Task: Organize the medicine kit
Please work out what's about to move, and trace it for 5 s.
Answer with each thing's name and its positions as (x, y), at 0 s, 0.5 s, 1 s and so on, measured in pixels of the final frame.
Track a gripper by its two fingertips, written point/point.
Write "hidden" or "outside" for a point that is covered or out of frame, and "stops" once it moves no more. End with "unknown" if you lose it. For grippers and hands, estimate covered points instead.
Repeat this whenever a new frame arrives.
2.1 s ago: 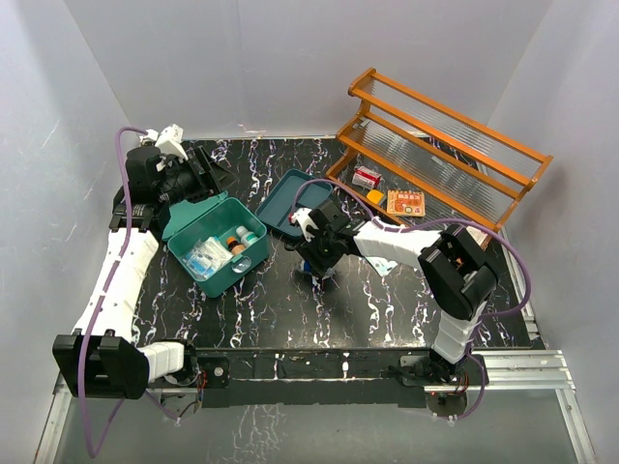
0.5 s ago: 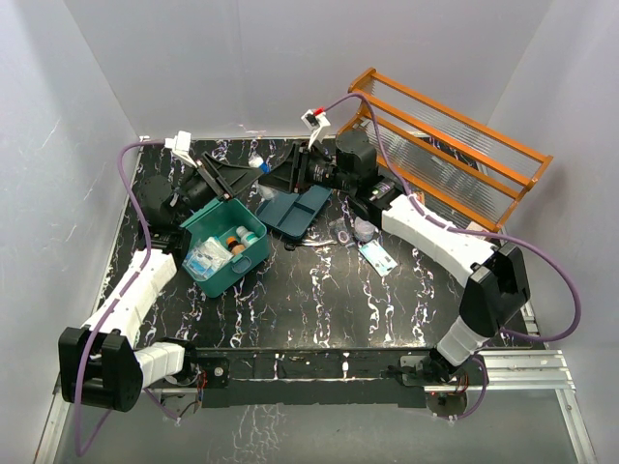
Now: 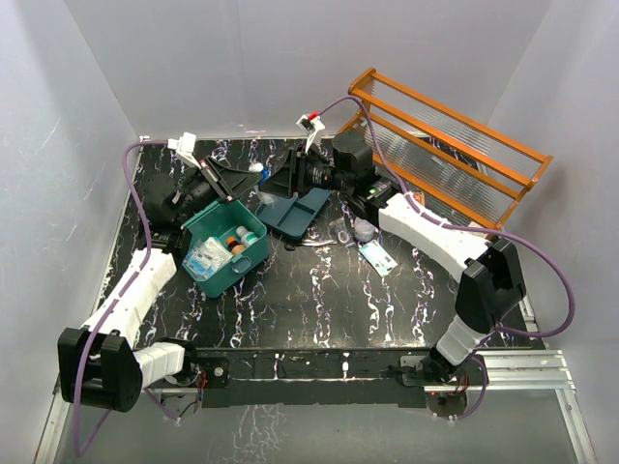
white and blue plastic pouch: (263, 183) (242, 179) (228, 205) (228, 221) (229, 228) (229, 229) (229, 229) (230, 228) (230, 230) hidden hidden
robot's left gripper: (259, 174)/(261, 173) (241, 171)/(245, 172) (228, 196)/(232, 198) (230, 218)/(234, 220) (229, 219)/(233, 222) (225, 219)/(235, 225) (224, 214)/(236, 220) (229, 217)/(233, 218) (228, 221)/(232, 223) (232, 224)/(237, 226) (232, 224)/(241, 227)
robot's right gripper: (258, 187)/(265, 184) (281, 194)/(302, 188) (307, 213)/(330, 208) (302, 213)/(323, 207) (302, 214)/(324, 208) stops

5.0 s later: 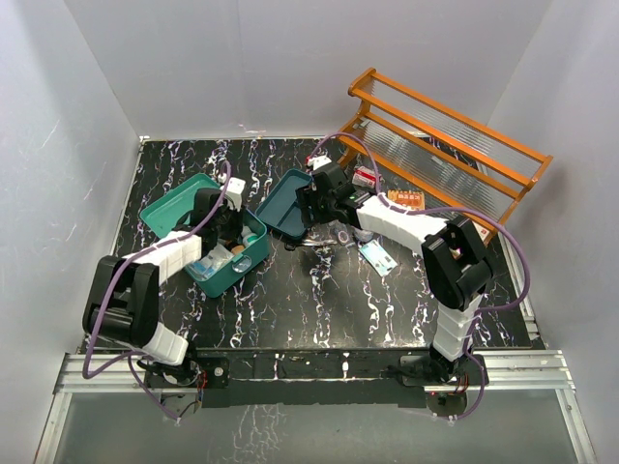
small clear bag with tape ring: (341, 233) (341, 233) (341, 233) (341, 233) (342, 234) (342, 235) (342, 234) (335, 225) (320, 210) (311, 200) (309, 203)
robot's left gripper: (232, 225)/(241, 228) (212, 198)/(233, 200) (207, 184)/(234, 179) (219, 188)/(242, 181) (220, 185)/(243, 179) stops
robot's right gripper: (304, 219)/(325, 212) (311, 206)/(334, 202) (325, 222)/(346, 220) (341, 230)/(348, 229) (340, 232)/(345, 232) (338, 237)/(344, 236) (338, 234)/(340, 234) (328, 212)/(331, 212) (305, 180)/(308, 181) (313, 192)/(316, 193) (311, 201)/(313, 202)

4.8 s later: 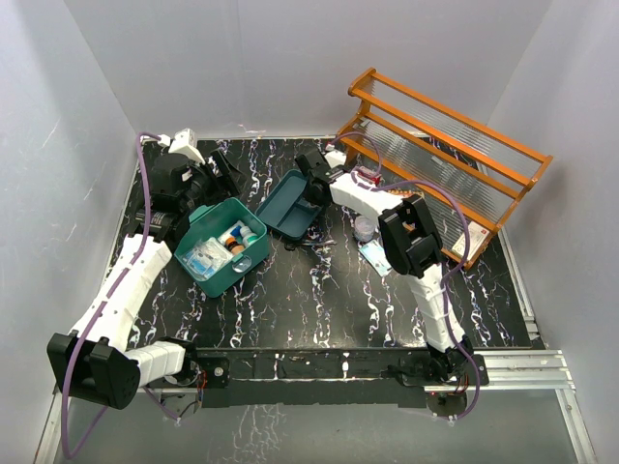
small clear bag with tape ring: (309, 202) (309, 204) (315, 203) (320, 202) (320, 202) hidden hidden hidden (322, 200) stops
black-handled scissors: (310, 244) (310, 244) (311, 244) (311, 245) (311, 245) (311, 245) (311, 245) (309, 248) (304, 254) stops
robot's right gripper: (312, 199)/(314, 200) (313, 202)/(316, 204) (312, 196)/(322, 200) (325, 202)/(343, 205) (344, 232)/(363, 232) (340, 243)/(357, 243) (323, 231)/(339, 231) (311, 245)/(330, 238) (300, 261)/(316, 251) (292, 267)/(304, 260) (288, 262)/(293, 259)

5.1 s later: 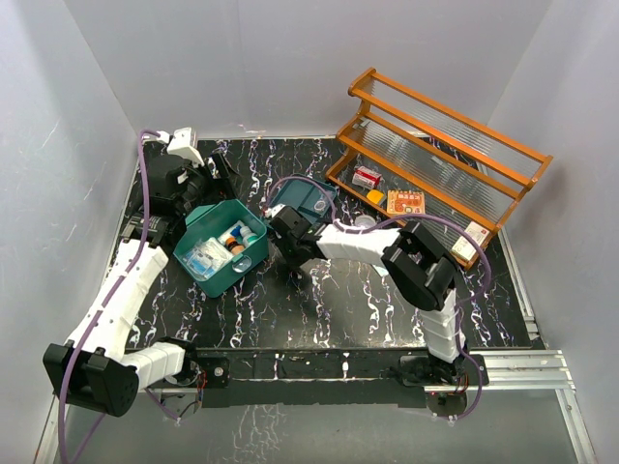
small clear bag with tape ring: (321, 203) (325, 200) (325, 201) (325, 201) (325, 201) (324, 194) (324, 189) hidden hidden hidden hidden
black-handled scissors: (304, 255) (304, 255) (304, 255) (304, 255) (304, 253) (305, 250) (308, 257) (308, 251) (307, 239) (300, 231) (293, 223)
robot's right gripper: (291, 263)/(295, 260) (311, 286)/(321, 279) (297, 269)/(309, 262) (297, 264)/(310, 257) (298, 257)/(305, 254) (299, 243)/(307, 240) (293, 232)/(302, 229) (313, 256)/(321, 253) (313, 243)/(321, 241) (294, 191)/(300, 192) (291, 197)/(297, 198)

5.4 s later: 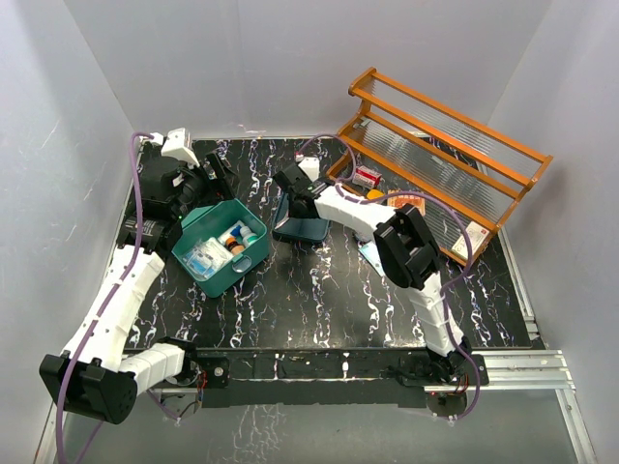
black-handled scissors: (287, 216) (290, 222) (302, 240) stops
dark teal divided tray: (304, 209) (307, 215) (320, 233) stops
robot's right gripper: (299, 213)/(307, 213) (307, 228)/(309, 228) (320, 246)/(328, 245) (327, 202)/(332, 202) (330, 208)/(335, 208) (329, 203)/(335, 202) (328, 209)/(335, 209) (325, 191)/(335, 191) (367, 225)/(387, 227) (372, 250)/(386, 251) (376, 255)/(382, 255)

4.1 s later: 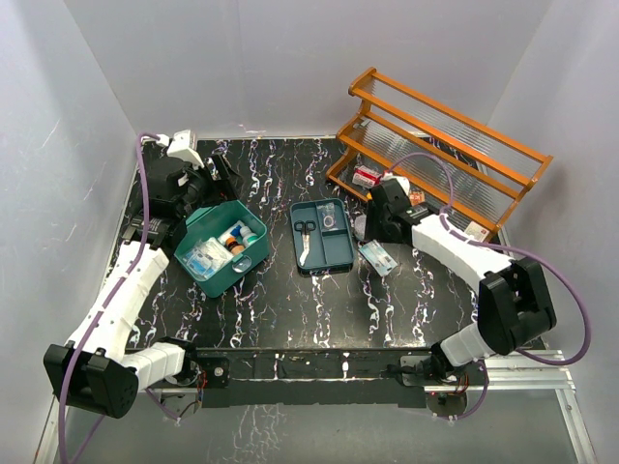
light blue flat packet: (377, 258) (377, 259) (377, 259) (378, 261) (379, 260) (370, 253) (353, 238) (336, 244) stops
robot's right gripper: (371, 236)/(390, 237) (372, 252)/(385, 252) (377, 256)/(381, 256) (376, 257)/(386, 258) (378, 257)/(383, 258) (377, 260)/(380, 260) (354, 236)/(357, 237) (335, 241)/(338, 241) (333, 242)/(340, 243) (331, 232)/(339, 233) (333, 238)/(340, 238)

